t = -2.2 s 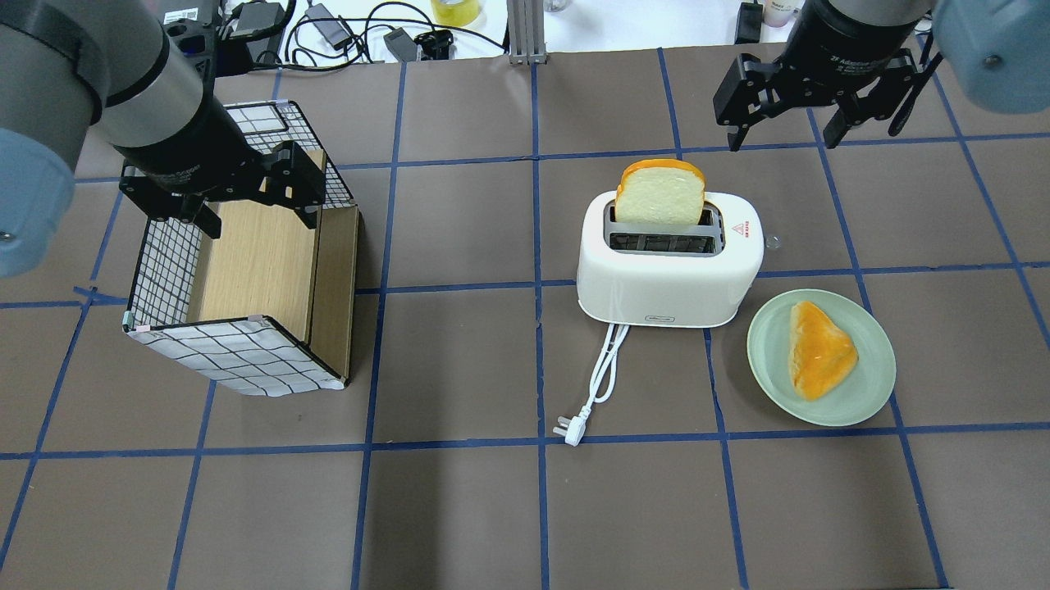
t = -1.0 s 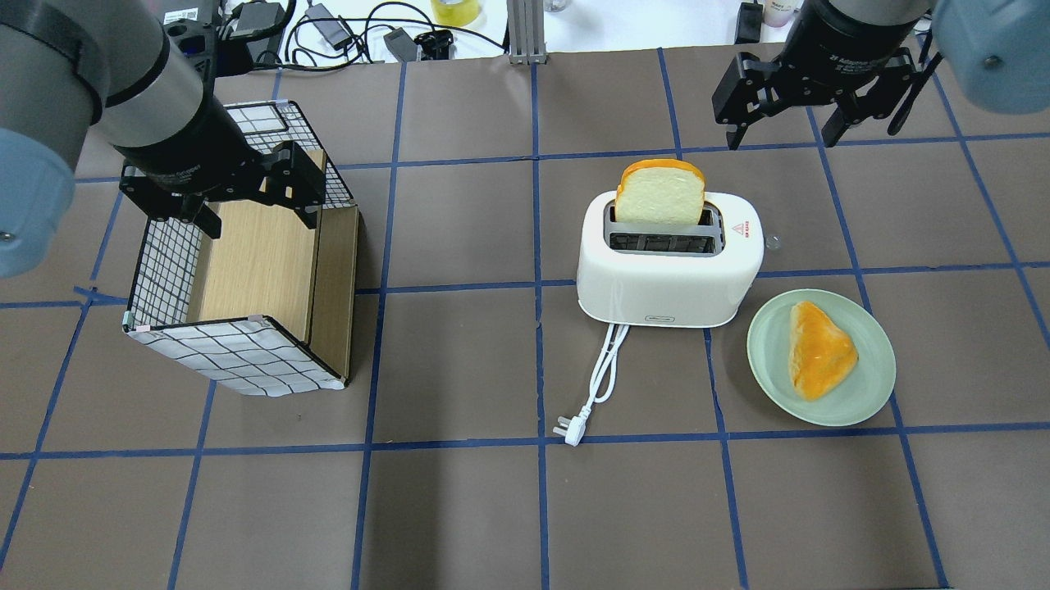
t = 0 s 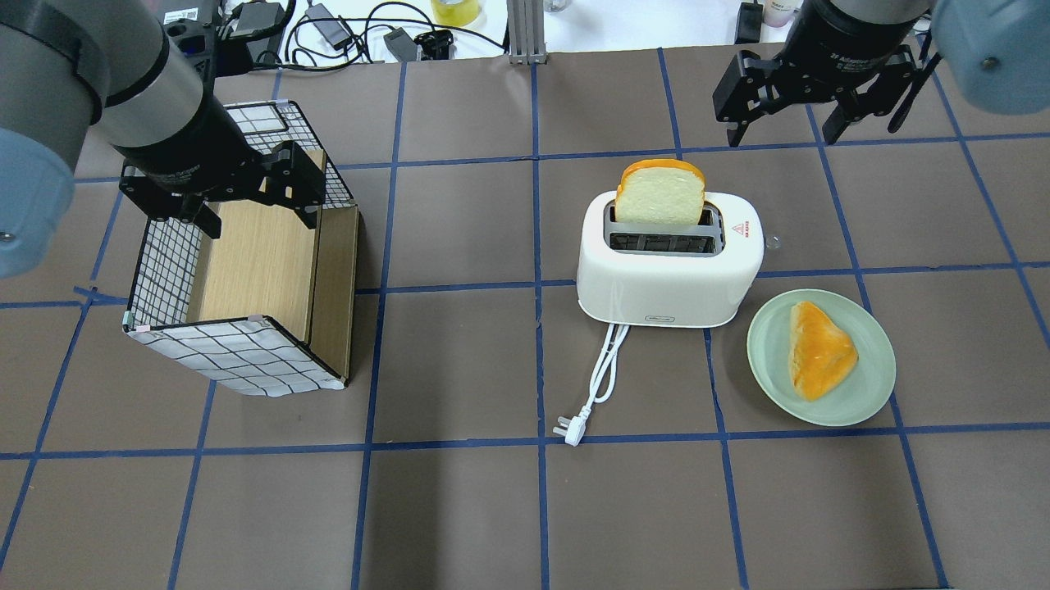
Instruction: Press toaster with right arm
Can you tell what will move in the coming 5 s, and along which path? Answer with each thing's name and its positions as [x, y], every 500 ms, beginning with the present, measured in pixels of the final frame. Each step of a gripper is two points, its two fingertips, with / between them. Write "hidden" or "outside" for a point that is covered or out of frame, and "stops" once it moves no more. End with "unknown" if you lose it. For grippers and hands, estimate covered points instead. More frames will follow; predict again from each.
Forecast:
white bread slice with orange crust: [660, 198] [660, 198] [660, 198] [660, 198] [660, 198] [660, 198] [660, 198] [660, 199] [660, 203] [660, 211] [661, 221]
robot's right gripper: [736, 139]/[824, 136] [789, 123]/[875, 116] [803, 120]/[862, 120] [817, 130]/[827, 133] [805, 180]/[805, 180] [804, 191]/[804, 191] [783, 215]/[783, 215] [775, 236]/[775, 236] [772, 239]/[772, 239] [769, 242]/[769, 242] [767, 250]/[767, 250]

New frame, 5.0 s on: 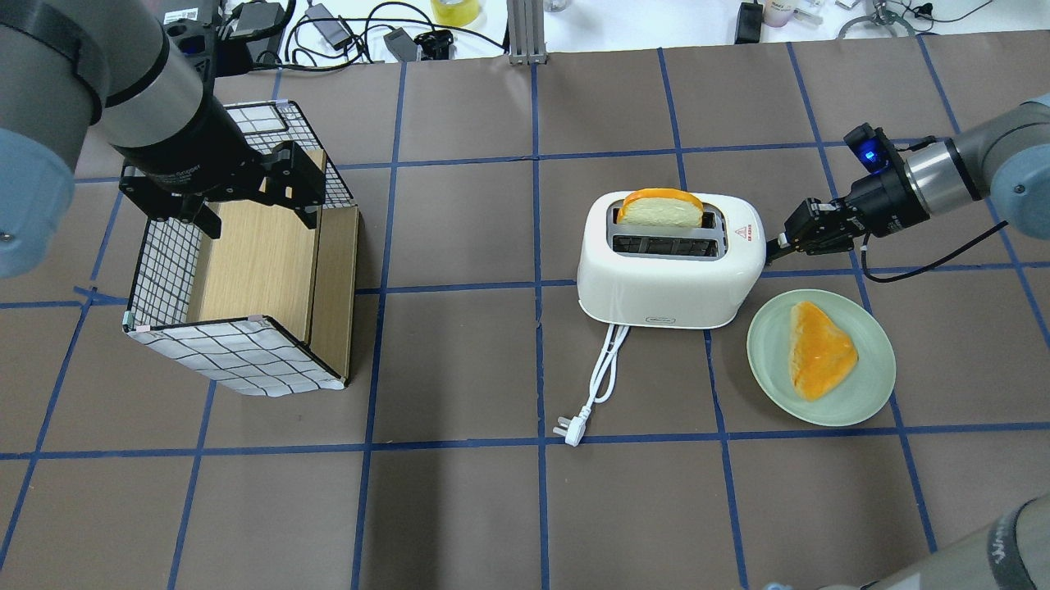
white bread slice with orange crust: [661, 221] [665, 231] [670, 230] [661, 198] stops
robot's right gripper: [766, 251]/[766, 251] [766, 262]/[766, 262] [777, 256]/[777, 256] [811, 212]/[812, 212] [883, 172]/[883, 172] [937, 135]/[945, 137] [887, 110]/[929, 114] [801, 97]/[896, 108] [761, 98]/[854, 109] [732, 107]/[824, 115] [733, 110]/[824, 114]

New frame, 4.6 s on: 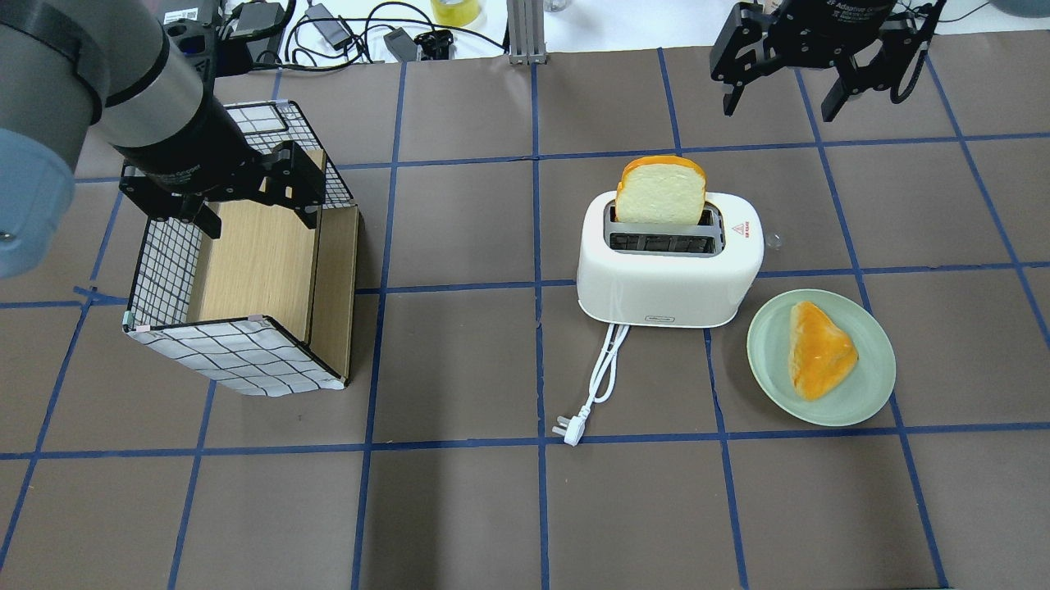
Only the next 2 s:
robot's right gripper: [731, 108]/[823, 115] [733, 112]/[823, 116] [732, 116]/[823, 118] [739, 125]/[830, 124] [741, 139]/[831, 138]

